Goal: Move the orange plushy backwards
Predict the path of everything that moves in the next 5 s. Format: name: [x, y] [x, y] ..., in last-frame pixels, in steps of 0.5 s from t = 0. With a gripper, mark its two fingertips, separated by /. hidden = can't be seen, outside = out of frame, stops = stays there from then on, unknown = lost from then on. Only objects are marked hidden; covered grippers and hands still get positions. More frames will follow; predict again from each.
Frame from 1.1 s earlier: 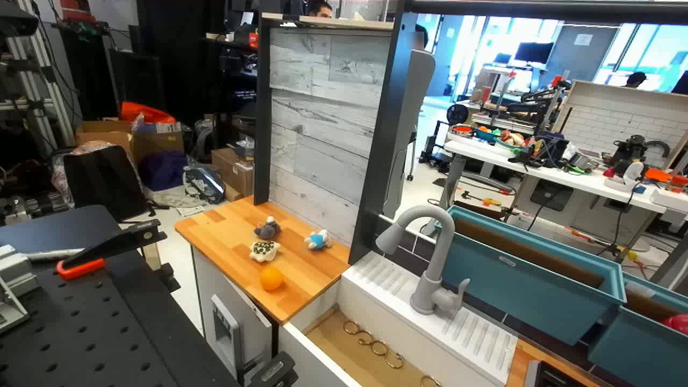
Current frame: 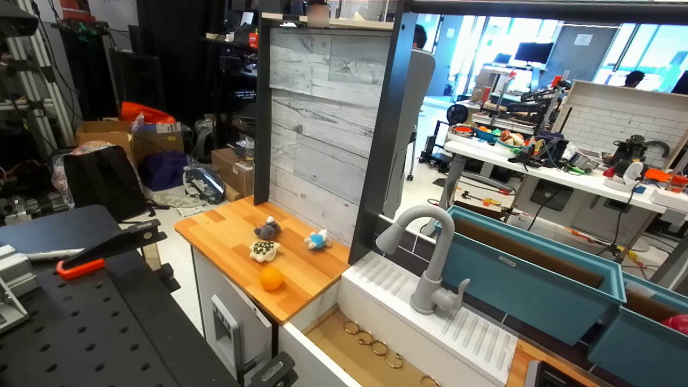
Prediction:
orange plush ball: [271, 278] [271, 278] [271, 278] [271, 278] [271, 278] [270, 278] [270, 278] [268, 274] [284, 264] [302, 263] [309, 261]
gripper: outside [301, 55]/[262, 42] [283, 175]/[245, 157] [274, 241]/[241, 221] [274, 268]/[243, 250] [280, 279]/[249, 262] [280, 290]/[254, 275] [276, 287]/[261, 278] [295, 276]/[280, 267] [309, 277]/[294, 268] [319, 273]/[305, 264]

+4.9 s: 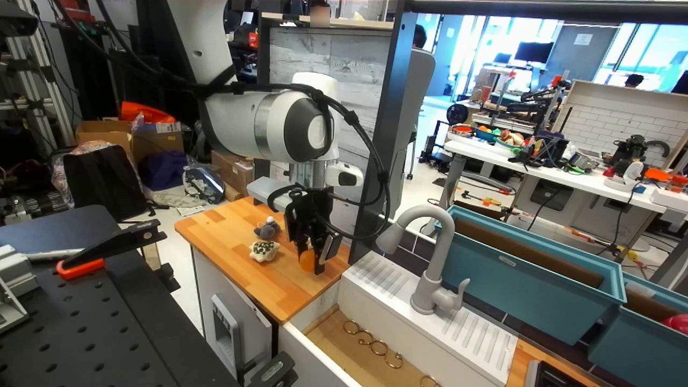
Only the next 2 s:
gripper: [318, 273]/[303, 264] [321, 281]/[307, 273] [323, 281]/[304, 269] [323, 273]/[295, 258] [313, 259]/[283, 243]

